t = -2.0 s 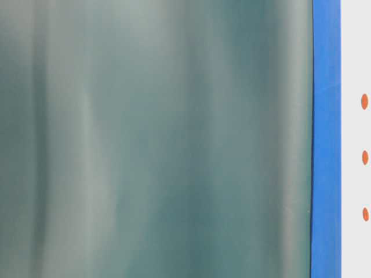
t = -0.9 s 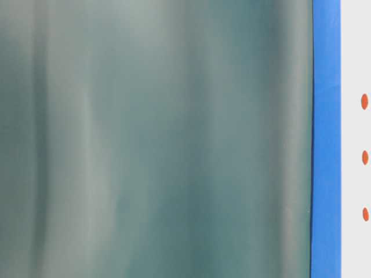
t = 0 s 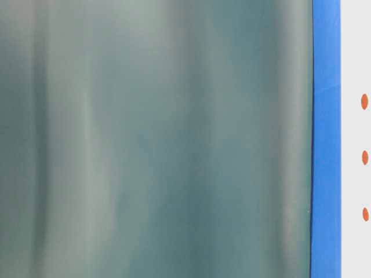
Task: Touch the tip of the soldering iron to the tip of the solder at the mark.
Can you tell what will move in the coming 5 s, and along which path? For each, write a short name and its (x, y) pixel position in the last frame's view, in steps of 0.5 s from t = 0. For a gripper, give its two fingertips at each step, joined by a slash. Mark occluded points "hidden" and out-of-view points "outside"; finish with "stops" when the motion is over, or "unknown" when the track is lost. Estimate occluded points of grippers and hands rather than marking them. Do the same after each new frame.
red-handled soldering iron: hidden hidden hidden hidden hidden hidden (301, 54) (299, 54) (298, 56) (296, 60) (296, 60)
yellow solder wire: hidden hidden hidden hidden hidden hidden (313, 232) (309, 230) (314, 234) (338, 248) (360, 247)
right gripper: outside outside outside outside outside outside (317, 14)/(312, 19) (314, 16)/(310, 20) (313, 17)/(309, 22) (311, 24)/(307, 29) (311, 24)/(307, 29)

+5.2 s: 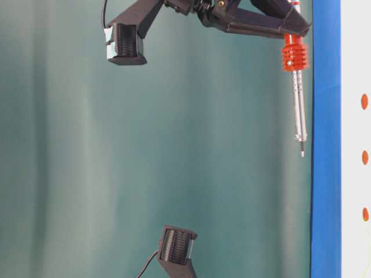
red-handled soldering iron: (296, 60) (300, 60) (306, 82) (324, 110) (332, 112) (337, 115) stops
yellow solder wire: (369, 247) (370, 247) (370, 247) (370, 247) (370, 247) (370, 247) (370, 247) (370, 247) (361, 249) (350, 251) (339, 253)
right gripper: (311, 24)/(307, 28) (316, 24)/(312, 28) (321, 59)/(317, 63) (339, 91)/(335, 96) (347, 93)/(344, 98) (352, 93)/(349, 99) stops

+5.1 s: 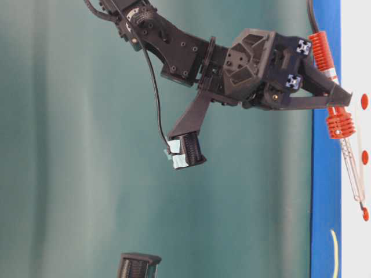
red-handled soldering iron: (337, 115) (322, 94) (306, 73) (297, 60) (299, 59) (302, 58) (323, 57) (340, 60) (346, 63) stops
yellow solder wire: (336, 254) (336, 253) (335, 253) (331, 241) (335, 221) (351, 219) (353, 220) stops
left gripper: outside outside outside outside (335, 244)/(332, 239) (358, 231)/(355, 226) (360, 233)/(357, 228) stops
right gripper: (352, 93)/(349, 99) (336, 68)/(332, 73) (319, 42)/(316, 47) (310, 26)/(307, 32) (312, 26)/(309, 31) (316, 24)/(312, 29) (335, 23)/(332, 28) (353, 27)/(349, 33) (359, 31)/(355, 36) stops

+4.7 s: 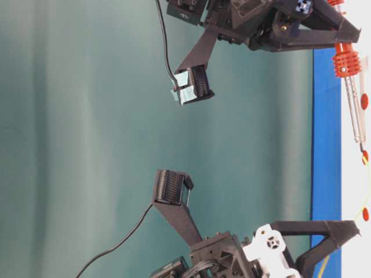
red-handled soldering iron: (347, 63) (348, 63) (348, 63) (348, 63) (348, 62) (347, 62) (341, 63) (310, 42) (305, 26) (309, 27) (313, 28)
yellow solder wire: (354, 221) (355, 222) (355, 222) (347, 224) (339, 226) (326, 229) (292, 239) (287, 242) (294, 234) (309, 216) (324, 199)
left gripper: (360, 234)/(357, 229) (361, 236)/(358, 231) (361, 236)/(358, 231) (352, 239)/(349, 234) (342, 242)/(340, 237) (335, 244)/(332, 239) outside outside outside outside outside
right gripper: (361, 30)/(357, 36) (361, 30)/(358, 35) (361, 30)/(358, 35) (361, 29)/(358, 35) (362, 29)/(358, 35) (361, 29)/(357, 34) (355, 30)/(352, 36) (328, 20)/(325, 25) outside outside outside

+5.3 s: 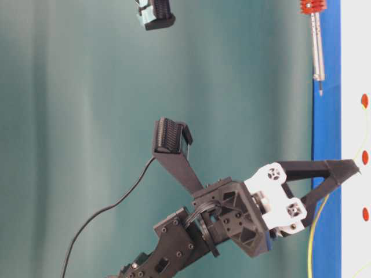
red-handled soldering iron: (316, 29) (329, 30) (343, 32) (353, 33) stops
yellow solder wire: (333, 188) (334, 189) (334, 190) (335, 191) (335, 190) (334, 188) (334, 188) (335, 189) (336, 190) (309, 193) (262, 219)
left gripper: (361, 173)/(358, 167) (362, 174)/(359, 168) (363, 175)/(360, 169) (363, 175)/(361, 170) (363, 175)/(360, 170) (363, 172)/(360, 167) (363, 172)/(360, 167) (364, 174)/(361, 168) (364, 174)/(361, 169) (329, 186)/(326, 181) (261, 249)/(258, 244)

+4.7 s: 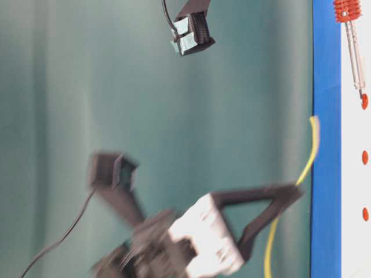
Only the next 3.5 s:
red-handled soldering iron: (351, 33) (328, 32) (284, 32) (272, 35) (276, 38) hidden hidden hidden
yellow solder wire: (290, 196) (267, 226) (269, 238) (287, 249) (322, 259) hidden hidden hidden
left gripper: (304, 195)/(301, 190) (260, 250)/(257, 244) outside outside outside outside outside outside

